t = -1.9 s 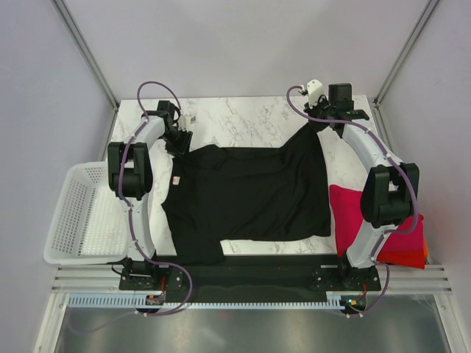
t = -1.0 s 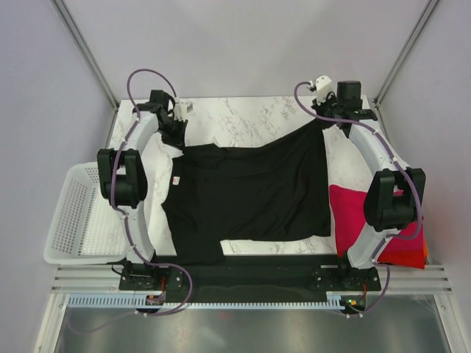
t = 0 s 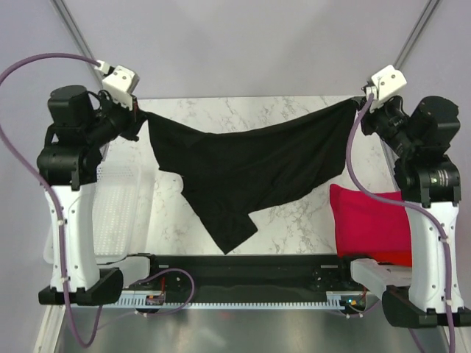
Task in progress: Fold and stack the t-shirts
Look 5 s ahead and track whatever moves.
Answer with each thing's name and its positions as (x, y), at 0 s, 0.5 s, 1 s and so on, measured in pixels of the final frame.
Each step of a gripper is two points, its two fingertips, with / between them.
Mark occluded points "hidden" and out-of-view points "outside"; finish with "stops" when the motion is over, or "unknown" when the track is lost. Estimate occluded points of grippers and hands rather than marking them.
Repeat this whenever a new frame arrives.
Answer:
black t-shirt: (245, 163) (223, 174) (232, 202) (237, 207) (242, 189) (244, 180) (246, 173) (248, 166) (248, 166) (247, 168) (247, 172)
robot's left gripper: (147, 113)/(147, 113) (98, 115)/(98, 115) (95, 85)/(95, 85) (176, 114)/(176, 114) (187, 108)/(187, 108) (197, 97)/(197, 97) (204, 85)/(204, 85) (202, 90)/(202, 90) (196, 85)/(196, 85) (194, 103)/(194, 103) (191, 110)/(191, 110)
robot's right gripper: (354, 97)/(354, 97) (382, 132)/(382, 132) (371, 123)/(371, 123) (323, 144)/(323, 144) (311, 121)/(311, 121) (310, 109)/(310, 109) (315, 108)/(315, 108) (316, 110)/(316, 110) (318, 113)/(318, 113) (318, 120)/(318, 120) (319, 124)/(319, 124)

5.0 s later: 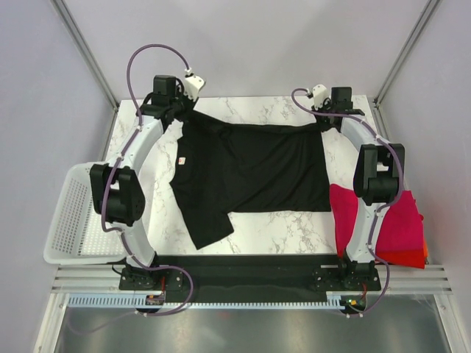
black t-shirt: (247, 172) (247, 176) (247, 178) (247, 178) (247, 178) (246, 171) (245, 164) (246, 159) stops
robot's left gripper: (190, 111)/(190, 111) (189, 145)/(189, 145) (187, 147)/(187, 147) (172, 140)/(179, 145) (185, 138)/(186, 138) (188, 142)/(189, 143) (188, 125)/(190, 126) (182, 117)/(187, 120) (185, 113)/(191, 115) (186, 148)/(191, 148) (186, 149)/(189, 149)
robot's right gripper: (319, 124)/(319, 124) (317, 143)/(317, 143) (317, 146)/(317, 146) (316, 147)/(319, 145) (310, 133)/(312, 132) (309, 137)/(312, 135) (310, 127)/(313, 125) (303, 110)/(309, 107) (275, 96)/(281, 90) (230, 136)/(233, 129) (219, 143)/(221, 137)

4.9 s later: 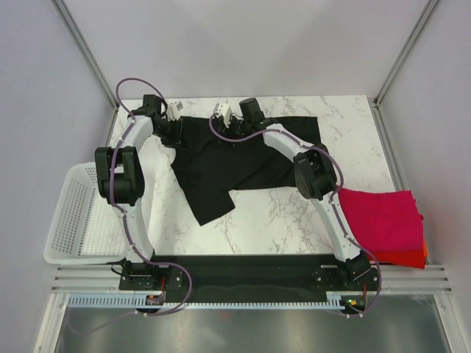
robot's left gripper: (186, 149)/(189, 148) (185, 155)/(188, 154) (185, 154)/(188, 153) (185, 153)/(188, 153) (185, 154)/(188, 153) (186, 152)/(189, 151) (184, 150)/(189, 149) (176, 138)/(181, 139) (184, 162)/(189, 164) (182, 170)/(187, 173) (184, 176)/(188, 180)
robot's right gripper: (220, 143)/(222, 136) (217, 145)/(219, 138) (218, 147)/(220, 140) (216, 148)/(218, 141) (217, 146)/(217, 146) (220, 147)/(220, 147) (228, 149)/(231, 140) (298, 142)/(300, 135) (317, 179)/(317, 171) (320, 187)/(319, 179) (323, 188)/(322, 181)

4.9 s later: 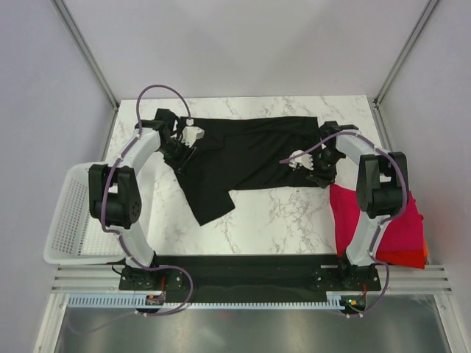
black t-shirt: (246, 158) (246, 158) (246, 158) (246, 158) (246, 157) (246, 156) (246, 151) (248, 145) (249, 142) stops
robot's left gripper: (183, 171)/(188, 175) (182, 204)/(185, 211) (188, 215)/(190, 222) (198, 218)/(200, 224) (200, 223)/(201, 226) (196, 217)/(196, 217) (195, 179)/(195, 179) (195, 135)/(195, 135) (200, 118)/(200, 118) (203, 113)/(203, 113) (199, 113)/(199, 113)
robot's right gripper: (321, 187)/(321, 180) (324, 184)/(324, 184) (323, 184)/(323, 184) (323, 184)/(323, 184) (324, 186)/(324, 186) (324, 184)/(324, 184) (324, 163)/(324, 163) (321, 145)/(321, 145) (318, 138)/(318, 138) (317, 132)/(317, 132) (316, 128)/(316, 128)

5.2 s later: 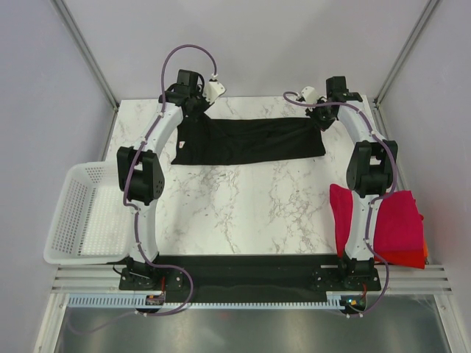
robot's left gripper: (199, 113)/(199, 113) (196, 116)/(197, 118) (188, 144)/(189, 145) (188, 160)/(188, 160) (184, 166)/(185, 166) (185, 166)/(185, 166) (185, 166)/(185, 166) (185, 166)/(185, 166) (183, 168)/(183, 168) (191, 136)/(191, 137) (204, 128)/(207, 130)
robot's right gripper: (316, 128)/(316, 128) (316, 127)/(318, 125) (297, 118)/(301, 113) (241, 134)/(244, 127) (215, 141)/(218, 132) (207, 143)/(211, 131) (209, 144)/(213, 133) (212, 132)/(212, 132) (221, 110)/(227, 104) (242, 100)/(250, 92) (248, 144)/(254, 135)

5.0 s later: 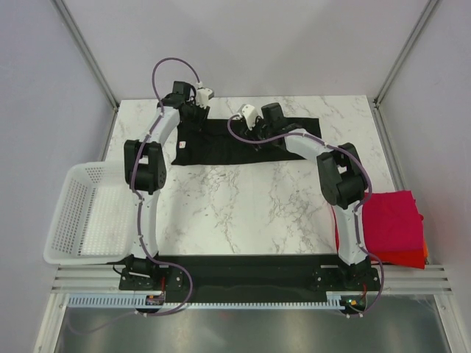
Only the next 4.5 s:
robot's left gripper: (204, 128)/(207, 130) (208, 130)/(212, 132) (205, 126)/(210, 128) (204, 124)/(208, 127) (208, 127)/(208, 127) (212, 118)/(212, 118) (199, 123)/(203, 124) (195, 150)/(197, 151) (195, 155)/(197, 156) (195, 155)/(197, 156)
robot's right gripper: (248, 144)/(254, 135) (254, 144)/(261, 135) (257, 148)/(264, 139) (261, 149)/(267, 140) (262, 150)/(269, 141) (263, 149)/(270, 141) (266, 145)/(273, 136) (278, 141)/(287, 134) (291, 139)/(301, 133) (311, 140)/(322, 134)

